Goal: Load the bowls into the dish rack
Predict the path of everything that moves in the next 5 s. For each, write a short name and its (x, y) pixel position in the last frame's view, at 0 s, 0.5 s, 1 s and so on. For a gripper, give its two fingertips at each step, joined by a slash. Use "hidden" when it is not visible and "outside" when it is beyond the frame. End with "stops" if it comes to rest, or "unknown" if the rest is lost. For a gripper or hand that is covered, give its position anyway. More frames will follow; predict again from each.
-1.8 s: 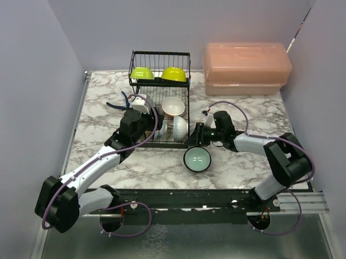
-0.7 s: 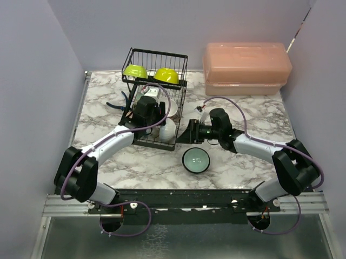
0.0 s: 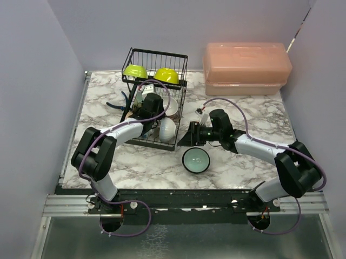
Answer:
black wire dish rack: (154, 103) (154, 103) (154, 103) (154, 103) (154, 103) (154, 103) (154, 103) (154, 103) (156, 102) (163, 102) (165, 102)
orange bowl with white interior: (168, 107) (163, 105) (163, 105) (167, 106) (171, 111) (171, 111) (175, 110) (176, 112) (177, 110) (182, 107) (181, 105)
lime square bowl with white interior: (136, 72) (136, 72) (136, 72) (136, 72) (136, 72) (136, 72) (136, 72) (136, 72) (137, 73) (144, 77) (145, 78)
yellow-green round bowl: (167, 76) (167, 76) (167, 76) (167, 76) (167, 76) (167, 76) (167, 76) (167, 76) (168, 76) (176, 76) (177, 76)
plain white bowl: (168, 129) (168, 129) (168, 129) (168, 129) (168, 129) (168, 129) (168, 129) (168, 129) (170, 130) (185, 130) (187, 130)
blue and white patterned bowl: (149, 127) (149, 127) (149, 127) (149, 127) (149, 127) (149, 127) (149, 127) (149, 127) (151, 127) (165, 130) (168, 130)
tan floral bowl: (132, 124) (132, 124) hidden hidden hidden hidden (132, 124) (132, 124) (135, 125) (149, 131) (151, 132)
pale green floral bowl: (140, 104) hidden (140, 104) (140, 104) (140, 104) (140, 104) (140, 104) (140, 104) (142, 104) (150, 108) (152, 109)
robot's left gripper: (157, 111)/(163, 110) (156, 110)/(156, 110) (152, 108)/(152, 108) (156, 110)/(156, 110) (162, 115)/(162, 115) (158, 116)/(165, 112) (122, 116)/(137, 109) (110, 134)/(118, 127) (120, 133)/(122, 131) (138, 144)/(140, 142) (130, 140)/(139, 133)
robot's right gripper: (178, 144)/(184, 144) (178, 140)/(186, 140) (175, 126)/(186, 126) (175, 113)/(184, 115) (172, 111)/(177, 113) (172, 111)/(177, 113) (176, 110)/(183, 111) (177, 113)/(184, 114) (176, 111)/(184, 112) (179, 107)/(189, 107) (178, 106)/(189, 105)

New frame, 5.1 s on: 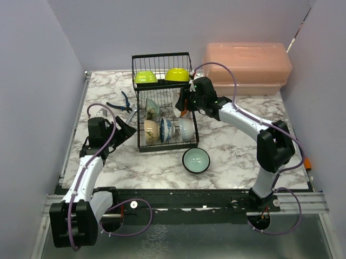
orange bowl with white interior: (181, 105) (181, 101) (178, 101) (176, 102) (173, 102) (169, 102) (168, 103) (168, 104) (165, 105) stops
yellow-green round bowl: (177, 76) (175, 74) (172, 73) (169, 70) (167, 68) stops
robot's left gripper: (125, 137)/(136, 130) (117, 139)/(130, 133) (117, 140)/(130, 134) (119, 139)/(130, 135) (119, 139)/(131, 135) (119, 139)/(131, 135) (120, 139)/(131, 135) (120, 139)/(131, 135) (120, 139)/(132, 135) (121, 139)/(132, 135) (123, 136)/(133, 132)
robot's right gripper: (177, 106)/(187, 105) (174, 103)/(185, 102) (170, 101)/(181, 99) (167, 112)/(178, 109) (166, 111)/(177, 108) (164, 110)/(174, 106) (163, 110)/(173, 107) (163, 110)/(174, 107) (154, 115)/(168, 110) (155, 114)/(172, 110) (161, 112)/(176, 111)

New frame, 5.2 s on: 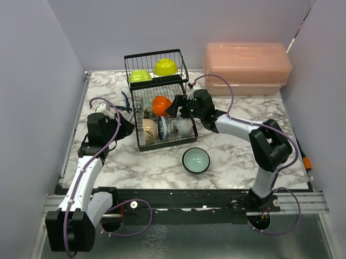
robot's left gripper: (126, 128)/(135, 125) (153, 109)/(159, 108) (148, 106)/(158, 103) (151, 106)/(162, 103) (154, 104)/(165, 101) (158, 102)/(169, 98) (163, 105)/(172, 102) (165, 103)/(173, 101) (157, 111)/(167, 108) (182, 127)/(191, 131) (200, 159)/(208, 168)
robot's right gripper: (165, 111)/(178, 111) (171, 110)/(181, 111) (174, 110)/(184, 112) (175, 111)/(185, 112) (176, 111)/(185, 112) (174, 110)/(183, 111) (171, 110)/(177, 111) (172, 110)/(178, 111) (183, 106)/(192, 106) (204, 128)/(211, 130) (208, 133)/(215, 137)

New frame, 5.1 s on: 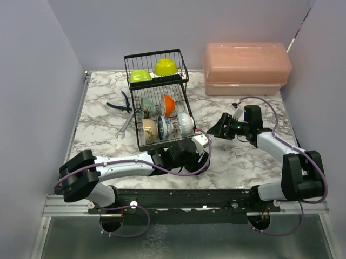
black wire dish rack: (161, 100) (159, 100) (157, 99) (157, 99) (158, 99) (158, 99) (162, 98) (168, 97) (167, 103) (164, 109) (163, 111)
orange bowl with white interior: (168, 105) (167, 105) (165, 105) (166, 105) (166, 105) (166, 105) (170, 104) (174, 103) (170, 111) (166, 117) (164, 120)
lime square bowl with white interior: (140, 77) (139, 76) (138, 75) (138, 75) (138, 73) (138, 72) (145, 68) (156, 63) (164, 66) (165, 71) (165, 73)
yellow-green round bowl: (165, 67) (165, 67) (163, 67) (163, 67) (162, 67) (162, 67) (169, 67) (180, 68) (182, 81) (180, 89) (179, 93)
plain white bowl: (185, 124) (184, 124) (182, 124) (182, 124) (182, 124) (182, 124) (183, 124) (180, 126) (163, 134) (152, 139) (148, 141)
blue and white patterned bowl: (165, 128) (164, 128) (162, 127) (162, 127) (162, 127) (162, 127) (163, 125) (161, 122) (148, 123) (141, 125) (138, 127)
tan floral bowl: (150, 131) (148, 130) (146, 128) (146, 128) (146, 128) (146, 128) (146, 125) (145, 118) (138, 114) (133, 114) (131, 115)
pale green floral bowl: (148, 108) (147, 107) (145, 107) (146, 107) (146, 107) (146, 107) (150, 104) (156, 99) (156, 100) (154, 104) (152, 106)
robot's left gripper: (198, 158)/(207, 166) (158, 135)/(173, 134) (137, 147)/(151, 140) (139, 150)/(149, 142) (142, 148)/(148, 141) (142, 148)/(147, 142) (141, 143)/(146, 137) (136, 134)/(139, 130) (123, 122)/(126, 119) (110, 123)/(117, 117) (116, 107)/(127, 102)
robot's right gripper: (207, 132)/(214, 135) (191, 135)/(196, 136) (171, 145)/(175, 145) (168, 132)/(174, 130) (178, 82)/(188, 81) (181, 72)/(185, 72) (188, 75)/(189, 75) (194, 80)/(195, 80) (189, 98)/(189, 98) (172, 118)/(180, 115) (193, 95)/(202, 93)

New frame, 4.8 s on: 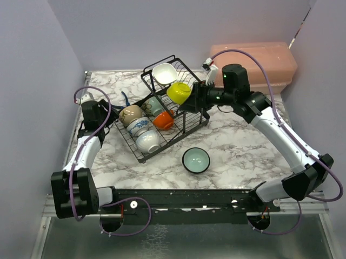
black wire dish rack: (163, 111) (163, 111) (163, 113) (162, 120) stops
orange bowl with white interior: (164, 120) (164, 120) (163, 122) (159, 131) stops
lime square bowl with white interior: (165, 73) (165, 74) (166, 77) (168, 85) stops
yellow-green round bowl: (179, 93) (179, 94) (179, 97) (176, 108) (176, 108) (173, 108) (169, 106) (172, 106) (175, 108) (178, 115) (178, 115)
plain white bowl: (148, 141) (148, 141) (145, 144) (137, 150) stops
blue and white patterned bowl: (138, 127) (138, 127) (137, 128) (134, 133) stops
pale green floral bowl: (152, 106) (152, 106) (152, 108) (152, 114) stops
robot's left gripper: (108, 117)/(117, 110) (140, 81)/(152, 79) (158, 81)/(172, 81) (147, 85)/(162, 84) (139, 99)/(155, 96) (140, 103)/(155, 99) (144, 104)/(157, 100) (148, 104)/(160, 101) stops
robot's right gripper: (180, 107)/(189, 104) (202, 87)/(213, 88) (203, 98)/(210, 98) (201, 106)/(209, 104) (182, 108)/(192, 104) (174, 108)/(185, 105) (172, 115)/(181, 111) (172, 104)/(184, 98) (166, 101)/(179, 97) (165, 109)/(174, 105) (174, 107)/(187, 103)

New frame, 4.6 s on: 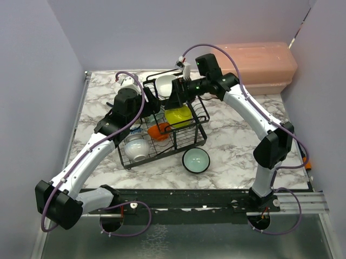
yellow-green round bowl: (178, 115) (178, 114) (175, 114) (171, 115) (170, 115) (168, 116) stops
robot's left gripper: (149, 104)/(161, 101) (149, 106)/(160, 103) (148, 106)/(160, 103) (147, 105)/(159, 102) (145, 104)/(157, 102) (144, 101)/(157, 99) (145, 100)/(158, 99) (150, 86)/(163, 86) (169, 82)/(181, 84) (174, 86)/(185, 89) (175, 83)/(186, 87)
robot's right gripper: (165, 109)/(173, 104) (176, 108)/(190, 104) (175, 113)/(187, 109) (171, 114)/(181, 110) (170, 115)/(179, 111) (168, 115)/(178, 109) (166, 117)/(176, 110) (169, 113)/(179, 104) (174, 112)/(183, 108) (174, 118)/(178, 116) (176, 114)/(186, 109)

